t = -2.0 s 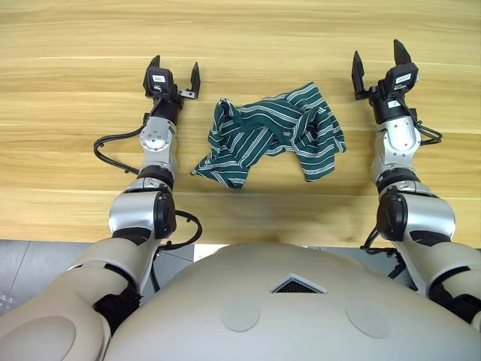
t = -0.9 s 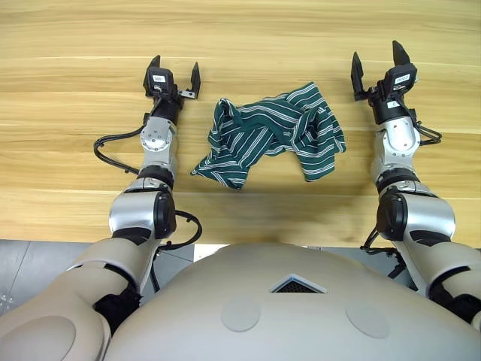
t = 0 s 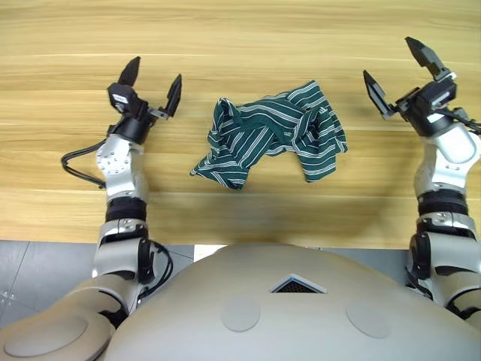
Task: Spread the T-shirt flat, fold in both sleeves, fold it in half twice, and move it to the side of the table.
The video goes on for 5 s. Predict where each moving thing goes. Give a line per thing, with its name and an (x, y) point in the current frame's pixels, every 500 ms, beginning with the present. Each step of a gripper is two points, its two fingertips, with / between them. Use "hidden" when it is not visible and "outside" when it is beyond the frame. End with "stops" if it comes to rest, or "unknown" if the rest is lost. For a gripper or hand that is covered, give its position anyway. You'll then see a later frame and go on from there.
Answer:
green striped T-shirt: (271, 134) (271, 134) (271, 134) (271, 134) (270, 134) (268, 133) (267, 84) (284, 57) (263, 105) (256, 113) (262, 119)
left gripper: (139, 56)/(180, 74) (220, 49)/(255, 91) (201, 76)/(238, 107) (205, 83)/(240, 112) (216, 105)/(225, 114) (210, 106)/(212, 109) outside (228, 13)/(232, 17) (201, 99)/(203, 102) (192, 126)/(195, 129) (197, 126)/(199, 129)
right gripper: (364, 70)/(406, 38) (295, 132)/(299, 82) (307, 138)/(316, 94) (312, 122)/(316, 100) (306, 118)/(307, 111) (301, 109)/(302, 106) outside outside (310, 108)/(310, 105) (307, 126)/(306, 115) (313, 144)/(311, 118)

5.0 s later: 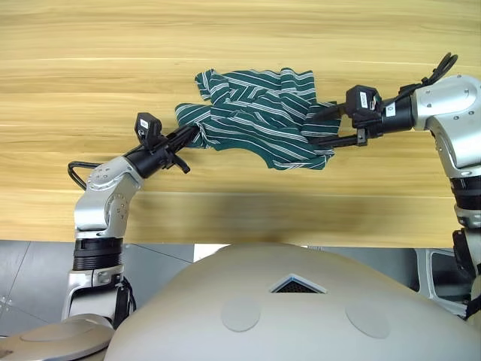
green striped T-shirt: (262, 119) (262, 119) (261, 99) (259, 75) (257, 50) (259, 44) (260, 42) (262, 41) (265, 31) (267, 23) (255, 86)
left gripper: (197, 126)/(199, 129) (198, 126)/(200, 129) outside outside outside outside outside (226, 96)/(228, 99) outside outside outside
right gripper: (313, 144)/(311, 118) (317, 173)/(318, 142) outside outside outside outside outside (326, 87)/(328, 83) outside outside outside

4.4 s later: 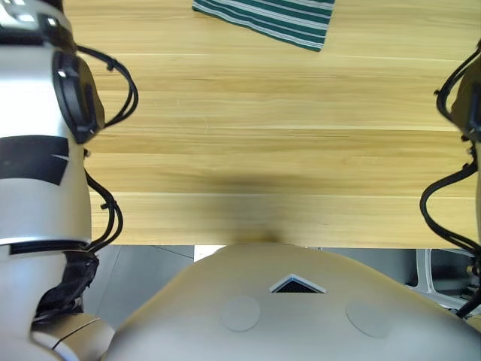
green striped T-shirt: (269, 11) (258, 73) (246, 136) (242, 143) (250, 68) (239, 43) (229, 19) (250, 126) (254, 164) (255, 164) (258, 146)
left gripper: outside outside outside (175, 213)/(176, 219) outside outside (258, 5)/(259, 10) (174, 180)/(174, 185) (189, 230)/(190, 235) (198, 209)/(199, 215) (188, 156)/(190, 162)
right gripper: outside outside outside (348, 205)/(346, 198) outside outside (310, 11)/(312, 7) (368, 147)/(369, 142) (345, 199)/(344, 191) (340, 213)/(338, 194) (354, 168)/(354, 151)

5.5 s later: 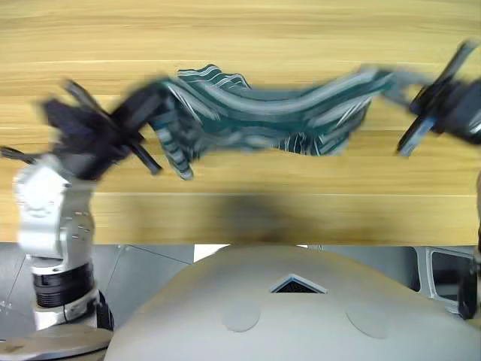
green striped T-shirt: (262, 114) (263, 51) hidden (234, 62) (238, 90) (272, 141) (263, 41) (256, 26) (250, 11) (262, 30) (264, 137)
left gripper: (165, 83)/(169, 88) outside outside (181, 85)/(184, 89) (128, 89)/(133, 94) (104, 132)/(110, 143) outside outside outside (180, 15)/(183, 20) (196, 192)/(198, 197)
right gripper: (382, 85)/(384, 76) outside outside (328, 95)/(331, 89) (343, 92)/(345, 85) outside outside outside outside (346, 24)/(349, 16) (343, 211)/(336, 197)

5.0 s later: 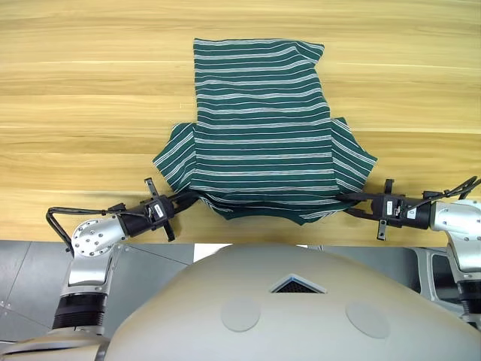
green striped T-shirt: (264, 137) (262, 138) (265, 136) (267, 136) (269, 136) (271, 135) (272, 129) (278, 115) (277, 116) (277, 116) (273, 114)
left gripper: (196, 192)/(198, 197) (138, 195)/(149, 209) (151, 150)/(162, 151) (166, 141)/(175, 143) (181, 132)/(188, 134) (202, 132)/(207, 135) (238, 156)/(245, 162) (231, 140)/(243, 148) (235, 151)/(245, 158) (234, 148)/(244, 156) (231, 149)/(241, 157)
right gripper: (343, 211)/(336, 197) (349, 137)/(362, 106) (279, 98)/(290, 78) (276, 100)/(287, 80) (273, 103)/(284, 81) (269, 105)/(280, 82) (265, 93)/(276, 69) (290, 73)/(303, 47) (373, 136)/(394, 131) (354, 142)/(361, 140) (343, 139)/(348, 137)

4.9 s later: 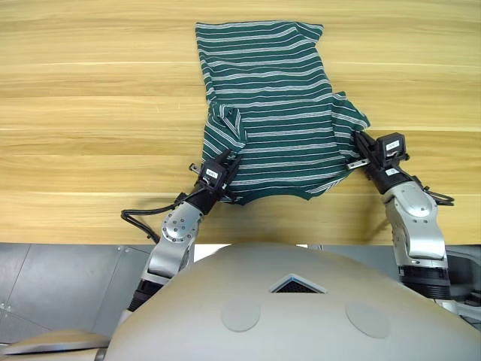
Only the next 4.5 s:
green striped T-shirt: (275, 114) (263, 114) (259, 124) (259, 124) (259, 124) (259, 123) (259, 123) (267, 137) (272, 141) (266, 106)
left gripper: (231, 149)/(241, 156) (231, 150)/(241, 158) (217, 157)/(229, 166) (198, 162)/(206, 181) (180, 168)/(182, 196) (204, 167)/(204, 196) (213, 184)/(212, 190) (220, 178)/(220, 183) (223, 159)/(223, 164) (206, 91)/(207, 96)
right gripper: (355, 133)/(360, 131) (298, 165)/(301, 160) (349, 150)/(361, 128) (337, 176)/(339, 145) (325, 202)/(317, 162) (319, 195)/(314, 176) (319, 188)/(316, 181) (344, 186)/(342, 179) (358, 167)/(358, 160) (330, 78)/(331, 72)

